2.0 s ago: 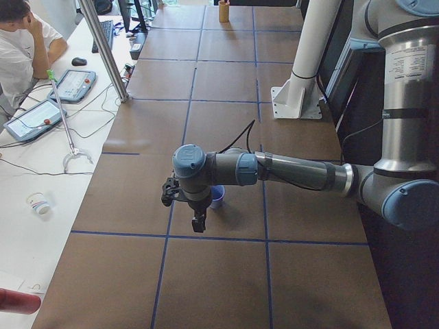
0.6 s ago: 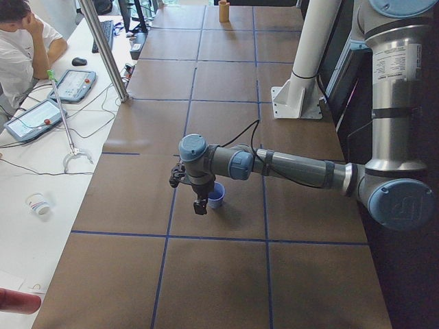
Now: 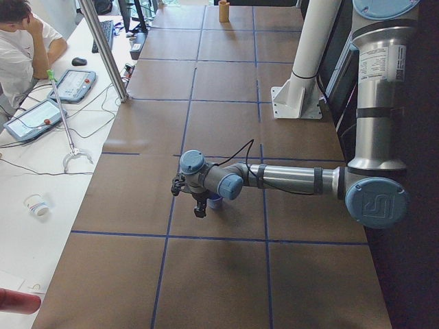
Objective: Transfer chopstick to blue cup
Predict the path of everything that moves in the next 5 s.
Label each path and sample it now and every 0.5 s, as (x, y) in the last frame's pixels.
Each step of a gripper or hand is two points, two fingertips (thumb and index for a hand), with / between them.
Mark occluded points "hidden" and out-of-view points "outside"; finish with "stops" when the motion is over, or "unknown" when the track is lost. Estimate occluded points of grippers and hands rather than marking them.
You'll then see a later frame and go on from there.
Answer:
blue cup: (215, 197) (211, 180) (211, 145) (214, 99) (218, 94) stops
robot's left gripper: (204, 215)/(210, 197) (207, 199)/(208, 195) (201, 147)/(201, 146) (213, 103)/(213, 102) (219, 93)/(219, 92) (220, 96)/(220, 95) (219, 96)/(221, 90) (209, 90)/(211, 78) (199, 100)/(200, 87) stops
robot's right gripper: (229, 3)/outside (229, 3)/outside (230, 3)/outside (229, 3)/outside (230, 4)/(228, 0) (230, 4)/(228, 1) (230, 4)/(228, 1) (232, 3)/outside outside outside outside

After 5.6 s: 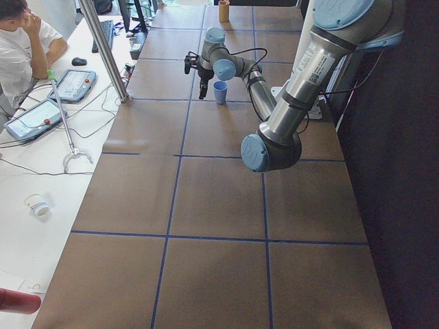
hand on the left: (22, 20)/(25, 10) (22, 20)/(25, 10) (22, 20)/(25, 10) (22, 20)/(25, 11) (23, 21)/(26, 12) (26, 23)/(28, 14) (29, 24)/(31, 16) (33, 22)/(37, 14) (22, 26)/(26, 19) (7, 31)/(9, 26) (0, 34)/(1, 29)
robot's left gripper: (201, 99)/(202, 86) (202, 98)/(203, 84) (202, 96)/(203, 82) (203, 95)/(203, 81) (203, 95)/(203, 81) (202, 95)/(202, 81) (199, 97)/(199, 83) (197, 100)/(197, 86) (197, 100)/(197, 86) (197, 101)/(197, 87) (190, 115)/(192, 101)
robot's right gripper: (224, 1)/outside (226, 3)/(231, 1) (229, 3)/(229, 3) outside outside outside (219, 23)/(220, 22) (222, 45)/(223, 45) (222, 55)/(223, 55) (223, 67)/(224, 66) (216, 51)/(222, 48)

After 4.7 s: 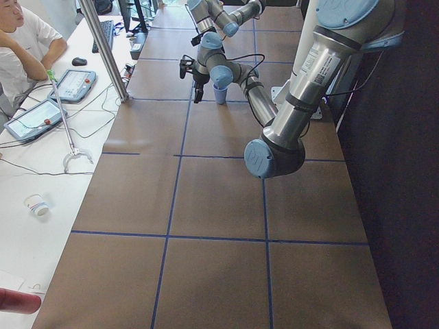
hand on the left: (0, 34)/(1, 29) (1, 34)/(1, 28) (2, 34)/(0, 27) (2, 33)/(1, 26) (3, 32)/(2, 25) (8, 29)/(8, 21) (14, 25)/(15, 17) (29, 39)/(32, 35) (43, 57)/(46, 59) (49, 67)/(50, 75) (49, 67)/(52, 76)
robot's left gripper: (196, 103)/(196, 89) (183, 132)/(187, 119) (171, 181)/(181, 165) (167, 234)/(178, 212) (165, 234)/(175, 210) (171, 232)/(180, 209) (184, 241)/(192, 216) (188, 245)/(195, 221) (187, 248)/(194, 224) (184, 248)/(193, 224) (194, 255)/(202, 231)
robot's right gripper: (222, 66)/(225, 64) (208, 37)/(215, 35) (206, 18)/(208, 13) (210, 4)/outside (217, 2)/outside (220, 2)/outside stops

